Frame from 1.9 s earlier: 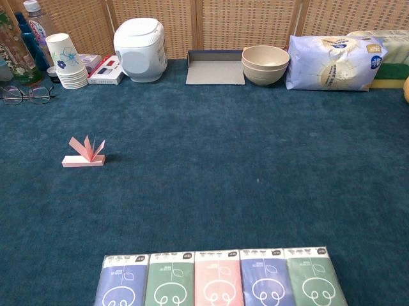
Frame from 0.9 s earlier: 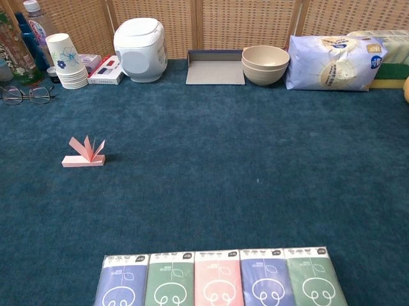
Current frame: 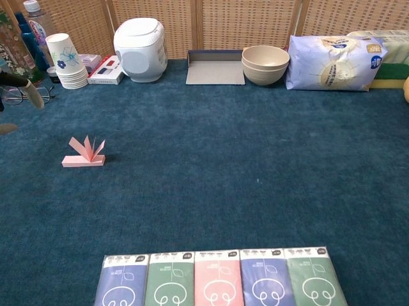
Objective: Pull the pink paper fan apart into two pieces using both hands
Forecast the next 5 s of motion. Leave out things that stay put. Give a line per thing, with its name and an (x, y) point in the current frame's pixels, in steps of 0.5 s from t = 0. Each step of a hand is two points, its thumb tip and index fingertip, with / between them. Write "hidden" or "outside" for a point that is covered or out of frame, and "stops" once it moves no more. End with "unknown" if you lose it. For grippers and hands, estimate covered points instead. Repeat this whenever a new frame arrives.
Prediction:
pink sticky note pad: (84, 161) (84, 161) (84, 161) (84, 161) (84, 161) (84, 161) (84, 161) (81, 162) (77, 161) (73, 146) (76, 93)
pink folded paper strip: (88, 150) (88, 150) (88, 150) (88, 150) (88, 150) (88, 150) (88, 150) (82, 154) (77, 154) (72, 139) (73, 85)
left robot hand: (16, 127)/(42, 106) (33, 145)/(57, 126) (54, 157)/(72, 143) (62, 164)/(78, 148) (65, 165)/(76, 154) (66, 166)/(75, 156) (68, 166)/(76, 156) (66, 165)/(72, 154) (61, 163)/(68, 152) (56, 145)/(63, 136) (56, 89)/(70, 78)

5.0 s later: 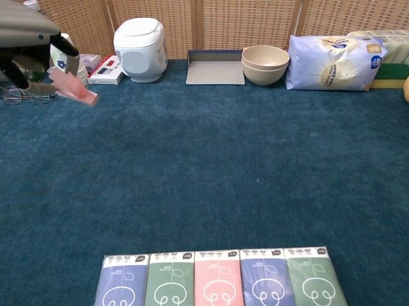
pink sticky note pad: (76, 93) (118, 78) (157, 73) (182, 78) (196, 81) (203, 88) (204, 92) (205, 98) (208, 101) (206, 102) (204, 103)
pink folded paper strip: (73, 85) (115, 67) (153, 60) (178, 63) (193, 66) (201, 73) (204, 78) (205, 84) (208, 91) (208, 93) (211, 98)
left robot hand: (56, 89)/(70, 78) (100, 72)/(114, 60) (138, 66)/(154, 52) (162, 70)/(180, 56) (175, 73)/(194, 59) (183, 79)/(202, 65) (185, 83)/(203, 68) (187, 89)/(203, 74) (189, 92)/(204, 79) (188, 92)/(200, 83) (186, 93)/(199, 88)
right robot hand: outside (328, 98)/(319, 41) (310, 88)/(304, 35) (289, 93)/(283, 39) (269, 106)/(256, 59) (243, 112)/(228, 66) (226, 116)/(212, 73) (228, 119)/(212, 76) (214, 122)/(201, 77) (219, 117)/(208, 83) (222, 109)/(209, 94)

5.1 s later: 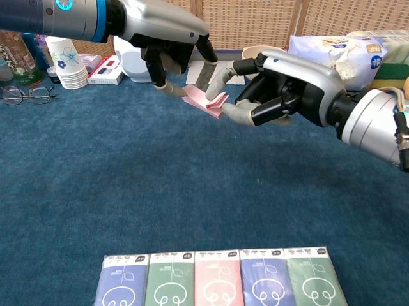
pink sticky note pad: (204, 103) (206, 105) (208, 108) (207, 112) (203, 115) (189, 117) (177, 118) (177, 113) (176, 119) (166, 138) (164, 142)
pink folded paper strip: (212, 99) (215, 102) (217, 103) (219, 104) (221, 105) (231, 108) (252, 117) (269, 131) (276, 138) stops
left robot hand: (186, 94)/(199, 89) (189, 96)/(201, 92) (191, 100)/(204, 96) (190, 104)/(202, 100) (185, 110)/(197, 105) (172, 113)/(184, 108) (160, 111)/(172, 107) (160, 106)/(171, 102) (140, 97)/(157, 85) (84, 80)/(116, 48) outside
right robot hand: (222, 107)/(209, 97) (221, 109)/(212, 104) (219, 107)/(215, 105) (221, 107)/(217, 105) (224, 107)/(219, 105) (232, 106)/(227, 103) (254, 103)/(248, 91) (289, 104)/(277, 67) (325, 97)/(312, 50) (365, 89)/(352, 39) outside

